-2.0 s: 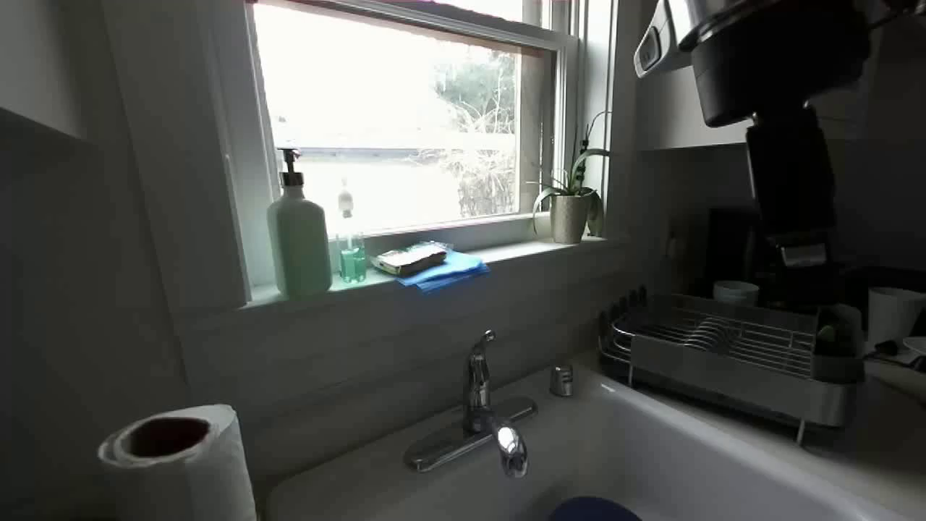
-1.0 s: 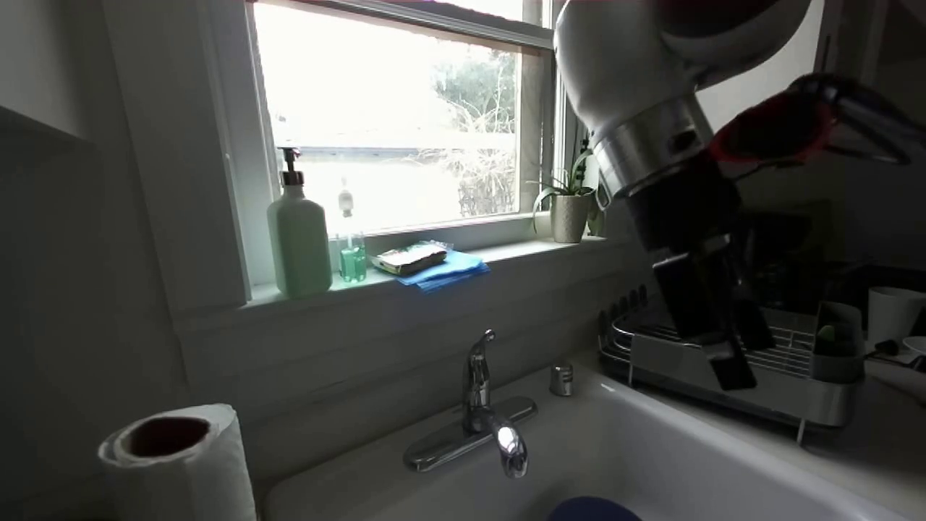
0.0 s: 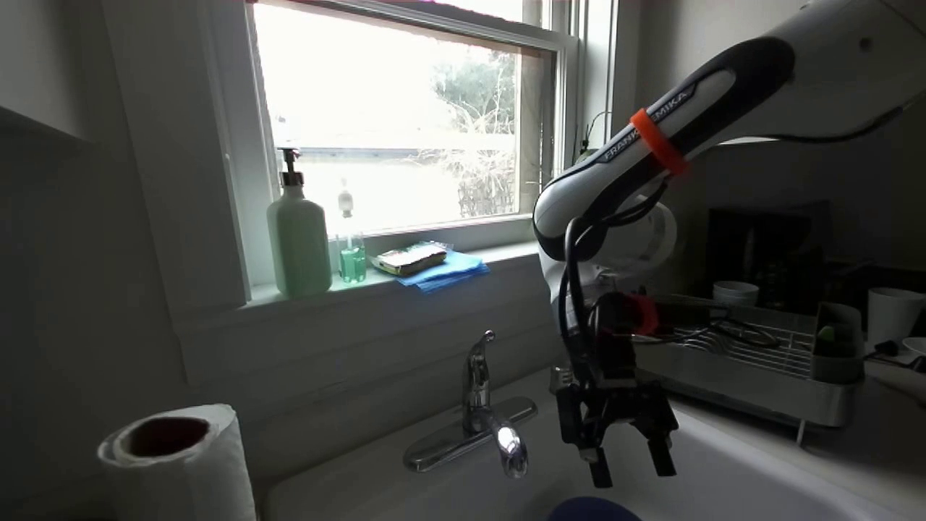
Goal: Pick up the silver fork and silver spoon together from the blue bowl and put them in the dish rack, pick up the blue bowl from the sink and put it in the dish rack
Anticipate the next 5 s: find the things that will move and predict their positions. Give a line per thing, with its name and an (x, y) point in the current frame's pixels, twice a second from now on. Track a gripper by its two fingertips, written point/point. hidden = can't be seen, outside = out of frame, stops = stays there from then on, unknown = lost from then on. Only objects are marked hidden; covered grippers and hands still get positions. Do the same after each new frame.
gripper: (664, 476)/(606, 487) (660, 482)/(601, 493) (664, 497)/(603, 507) outside outside outside outside outside outside outside outside

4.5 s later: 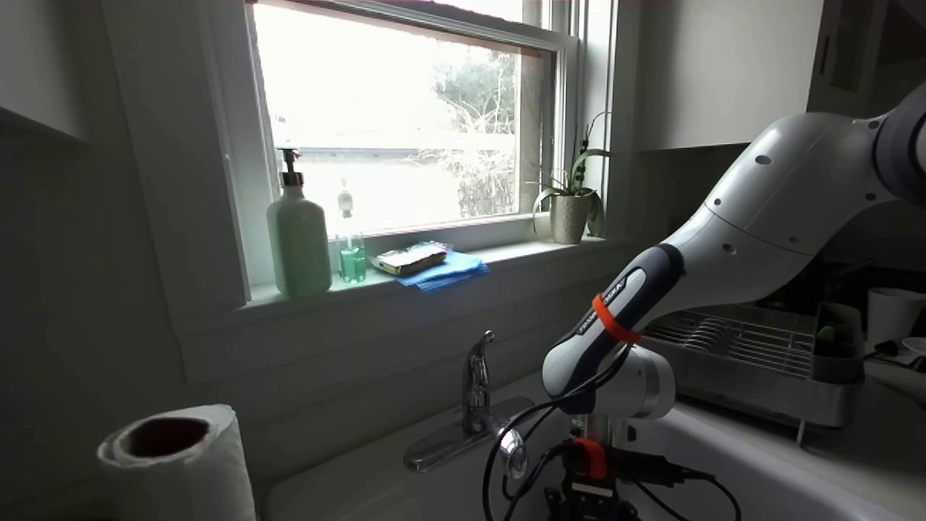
silver fork: hidden hidden hidden hidden hidden hidden hidden (758, 517) (745, 486) (757, 437) (773, 385)
silver spoon: hidden hidden hidden hidden hidden hidden hidden hidden (722, 489) (735, 445) (749, 394)
gripper: outside outside outside outside outside outside outside outside (726, 508)/(716, 511) (745, 436)/(735, 437) (739, 423)/(728, 424)

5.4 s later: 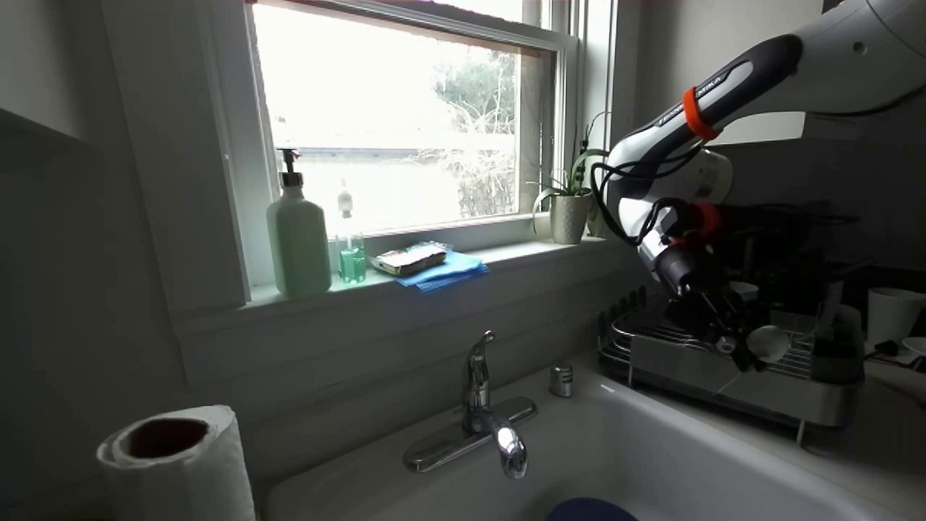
silver fork: (786, 343) (821, 305) (852, 273) (849, 279) (863, 273) (861, 279) (855, 292) (838, 325) (833, 335) stops
silver spoon: (761, 353) (797, 319) (829, 290) (828, 295) (843, 288) (843, 292) (839, 304) (837, 332) hidden hidden hidden
gripper: (768, 368)/(757, 368) (814, 325)/(801, 325) (843, 308)/(829, 308) (842, 313)/(828, 313) (861, 306)/(847, 306) (863, 306)/(849, 306) (856, 321)/(843, 322) (852, 325)/(844, 326) (854, 321)/(833, 324) (835, 305)/(777, 312) (763, 324)/(699, 328)

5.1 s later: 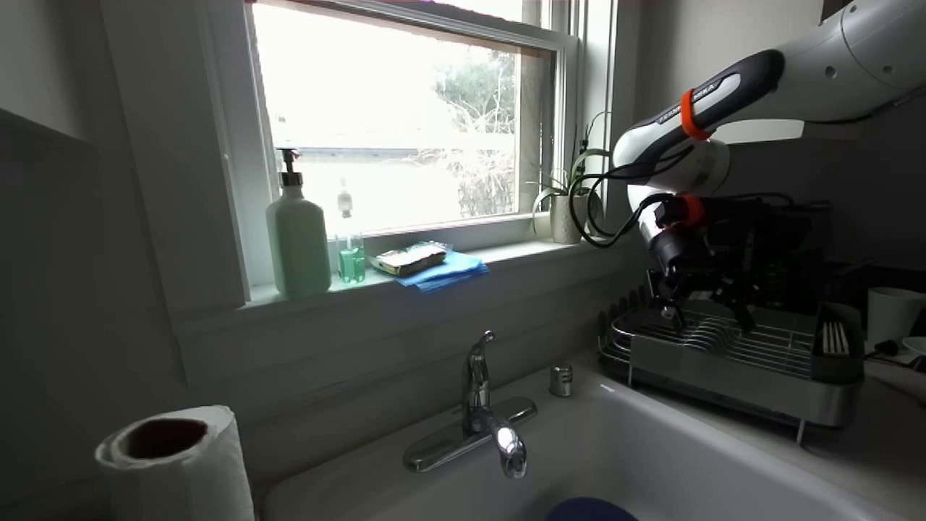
gripper: (751, 332)/(688, 334) (742, 344)/(679, 345) (710, 382)/(647, 389) (668, 437)/(607, 439) (660, 452)/(602, 451) (656, 470)/(599, 471) (638, 485)/(586, 492) (635, 490)/(586, 501) (632, 495)/(586, 508) (623, 493)/(580, 510) (610, 507)/(563, 518)

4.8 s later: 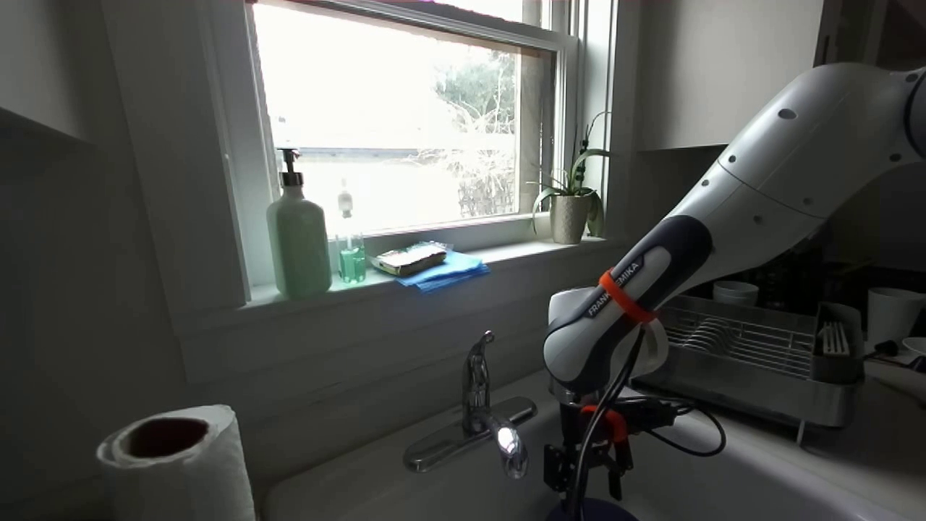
blue bowl: (592, 515) (592, 515) (592, 515) (592, 515) (594, 515) (598, 508) (602, 508) (606, 509) (610, 514) stops
gripper: (615, 498)/(570, 512) (605, 517)/outside outside outside outside outside outside outside outside outside outside

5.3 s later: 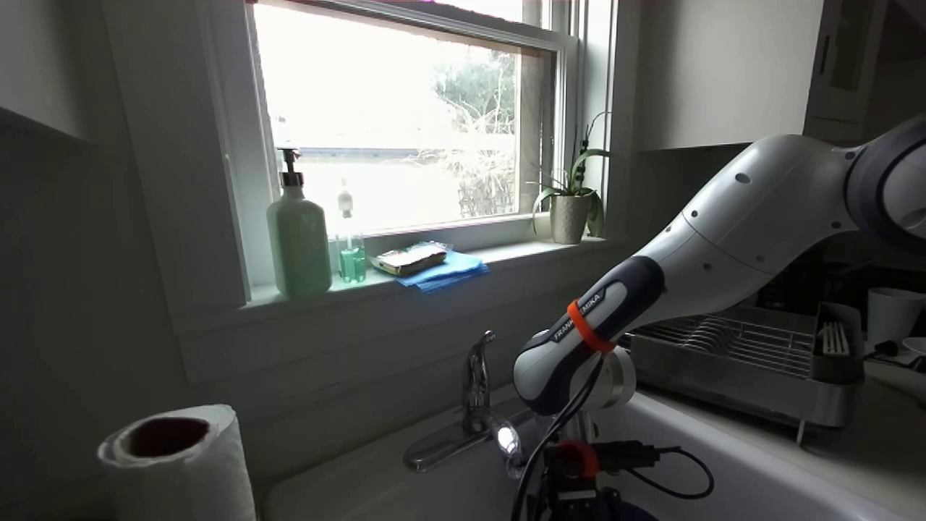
blue bowl: (616, 517) (618, 517) (625, 516) (634, 512) (651, 508) (673, 497) (684, 474) (690, 461) (688, 436) (683, 385) (678, 335)
gripper: outside outside outside outside outside outside (635, 488)/(632, 489) (639, 466)/(636, 467) (632, 453)/(630, 454) (629, 389)/(626, 389) (641, 330)/(638, 330)

